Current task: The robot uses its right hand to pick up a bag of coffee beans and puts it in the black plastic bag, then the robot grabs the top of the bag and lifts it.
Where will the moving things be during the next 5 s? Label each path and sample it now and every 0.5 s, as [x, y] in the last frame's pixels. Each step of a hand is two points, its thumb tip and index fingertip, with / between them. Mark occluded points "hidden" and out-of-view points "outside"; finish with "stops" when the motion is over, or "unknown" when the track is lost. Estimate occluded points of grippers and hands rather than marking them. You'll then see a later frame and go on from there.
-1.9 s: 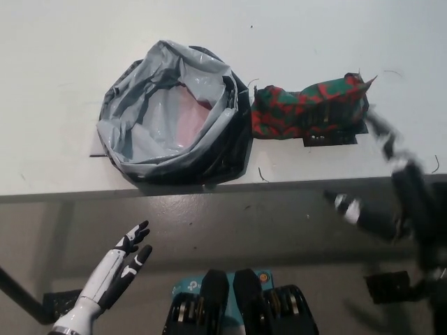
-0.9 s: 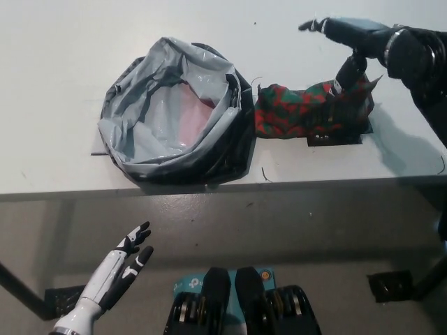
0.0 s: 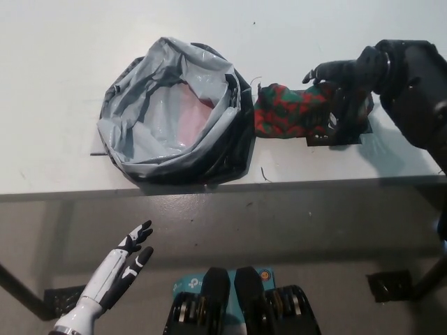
red and green coffee bean bag: [312, 109] [312, 112] [309, 106] [313, 92] [300, 46] [239, 10] [177, 24] [156, 63] [153, 96] [163, 104] [174, 107]
left robot hand: [152, 248]/[149, 222] [152, 245]/[151, 218] [156, 240]/[154, 213] [158, 241]/[155, 213] [158, 241]/[156, 213] [159, 240]/[157, 213] [161, 237]/[158, 210] [165, 235]/[161, 206] [164, 234]/[162, 205] [163, 231]/[162, 203] [164, 229]/[162, 201]
right robot hand: [331, 133]/[303, 82] [321, 131]/[300, 92] [308, 117]/[307, 81] [305, 92]/[321, 63] [296, 43]/[320, 25] [241, 7]/[264, 4] [171, 6]/[194, 0] [150, 52]/[173, 29] [148, 88]/[171, 58] [162, 98]/[183, 70] [176, 97]/[186, 69]

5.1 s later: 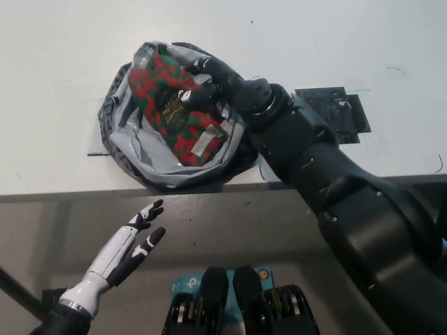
red and green coffee bean bag: [176, 108] [178, 110] [178, 110] [179, 110] [182, 110] [183, 110] [183, 110] [183, 110] [184, 109] stops
left robot hand: [164, 228]/[162, 200] [167, 221]/[165, 194] [167, 220]/[165, 193] [168, 219]/[166, 193] [168, 219]/[166, 193] [168, 220]/[166, 194] [168, 221]/[166, 195] [168, 221]/[166, 195] [168, 221]/[166, 195] [169, 219]/[167, 192] [170, 218]/[168, 190]
right robot hand: [179, 96]/[186, 68] [184, 107]/[168, 47] [193, 92]/[195, 29] [203, 94]/[212, 32] [212, 101]/[224, 44] [224, 102]/[238, 44] [229, 102]/[244, 42] [225, 108]/[236, 52] [229, 115]/[231, 66] [240, 119]/[238, 81] [240, 108]/[238, 79]

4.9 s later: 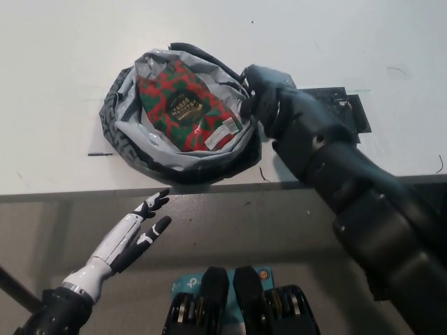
red and green coffee bean bag: [187, 109] [186, 110] [186, 110] [188, 109] [188, 109] [188, 109] [188, 108] [186, 109] [176, 111] stops
black plastic bag with grey lining: [180, 114] [180, 114] [180, 114] [181, 114] [181, 114] [181, 114] [181, 114] [178, 114] [169, 116] stops
left robot hand: [170, 218]/[168, 190] [170, 218]/[168, 191] [171, 214]/[169, 188] [172, 214]/[170, 188] [172, 214]/[170, 187] [172, 214]/[170, 187] [172, 213]/[170, 187] stops
right robot hand: [242, 113]/[240, 78] [234, 89]/[232, 82] [233, 75]/[237, 64] [217, 91]/[237, 38] [219, 64]/[235, 0] [230, 90]/[241, 26] [236, 111]/[247, 55] [235, 122]/[247, 79] [224, 131]/[230, 97] [223, 124]/[228, 95] [224, 116]/[236, 102]

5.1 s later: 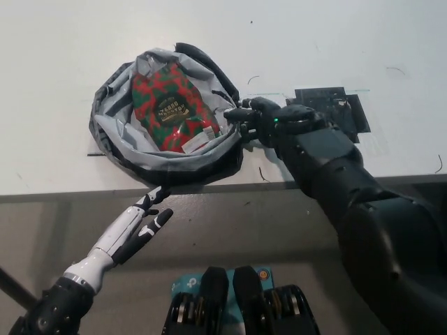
red and green coffee bean bag: [173, 112] [168, 96] [178, 73] [208, 52] [216, 47] [182, 50] [127, 49] [140, 75] [157, 103] [159, 108] [159, 107]
black plastic bag with grey lining: [166, 116] [168, 106] [185, 80] [217, 49] [228, 40] [194, 41] [148, 38] [155, 57] [196, 90] [215, 89] [218, 86]
left robot hand: [172, 210]/[170, 184] [172, 210]/[170, 184] [172, 210]/[170, 184] [172, 210]/[170, 183] [173, 211]/[171, 185] [177, 216]/[175, 190] [184, 222]/[182, 196] [189, 225]/[187, 197] [195, 217]/[192, 188] [198, 214]/[194, 184] [199, 216]/[195, 186]
right robot hand: [224, 114]/[237, 104] [229, 82]/[234, 86] [232, 41]/[236, 45] [233, 12]/[239, 13] [232, 0]/[239, 0] [197, 0]/[204, 0] [152, 0]/[159, 0] [142, 3]/[148, 8] [184, 67]/[188, 74] [222, 70]/[227, 78] [218, 8]/[230, 0]

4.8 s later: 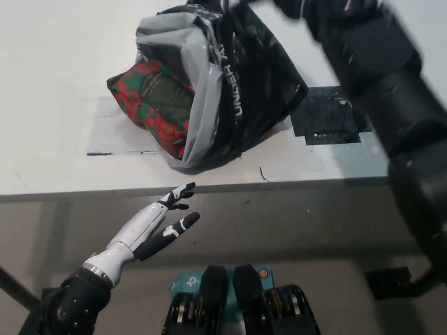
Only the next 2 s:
left robot hand: [198, 214]/[194, 184] [200, 218]/[196, 188] [196, 218]/[192, 190] [186, 212]/[182, 186] [171, 238]/[168, 215]
right robot hand: [218, 8]/[230, 0] outside [314, 20]/[356, 0] [331, 146]/[366, 75] [333, 274]/[363, 184]

